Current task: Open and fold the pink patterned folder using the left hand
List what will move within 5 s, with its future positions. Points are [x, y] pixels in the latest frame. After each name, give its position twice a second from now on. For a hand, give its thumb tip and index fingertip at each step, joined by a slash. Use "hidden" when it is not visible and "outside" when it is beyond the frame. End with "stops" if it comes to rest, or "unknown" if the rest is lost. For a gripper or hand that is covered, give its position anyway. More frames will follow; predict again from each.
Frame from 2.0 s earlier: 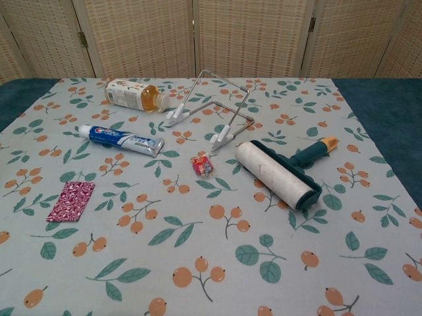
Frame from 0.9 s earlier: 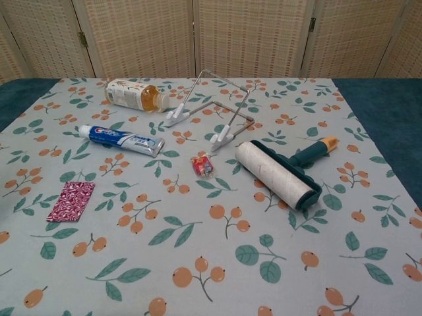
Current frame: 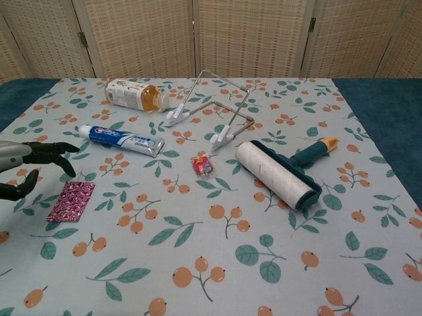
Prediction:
pink patterned card: [71, 201] [71, 201] [71, 201] [61, 201] [36, 200] [30, 199] [27, 200] [10, 200] stops
pink patterned card: hidden hidden hidden hidden [53, 200] [53, 200] [51, 201] [32, 201] stops
left robot hand: [36, 171]/[75, 176] [40, 185]/[75, 191] [49, 192]/[80, 197] [37, 193]/[67, 198] [6, 190]/[33, 194] [19, 192]/[49, 198] [17, 195]/[49, 201] [0, 195]/[29, 201] [0, 196]/[22, 201] [0, 192]/[0, 196] [0, 192]/[2, 198]

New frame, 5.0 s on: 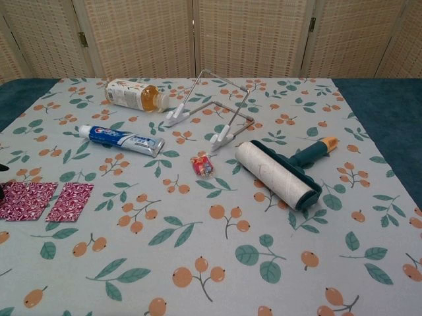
pink patterned card: [70, 202] [70, 202] [70, 202] [70, 202] [70, 202] [70, 202] [70, 202] [70, 202] [70, 202] [70, 200] [55, 188]
left robot hand: [0, 192]/[2, 198] outside [0, 197]/[0, 203] outside [0, 191]/[26, 181] [45, 207]/[66, 174] [57, 218]/[78, 177] [59, 222]/[80, 180] [61, 222]/[81, 181] [61, 219]/[78, 181] [41, 206]/[59, 170]

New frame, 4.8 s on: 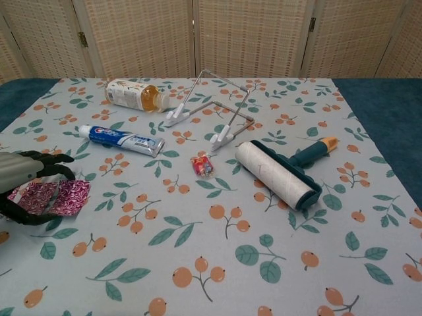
pink patterned card: [32, 201] [32, 201] [32, 201] [32, 201] [32, 201] [32, 201] [32, 201] [33, 202] [35, 201] [20, 187] [5, 189]
pink patterned card: [70, 197] [32, 174] [14, 185] [3, 193] [2, 195] stops
left robot hand: [57, 215]/[74, 180] [17, 193]/[36, 155] [6, 204]/[16, 166] [0, 212]/[3, 174] [0, 215]/[2, 175] [0, 215]/[10, 174] [7, 218]/[30, 173] [20, 223]/[44, 180] [24, 220]/[44, 182] [6, 204]/[27, 168] [0, 208]/[6, 170]

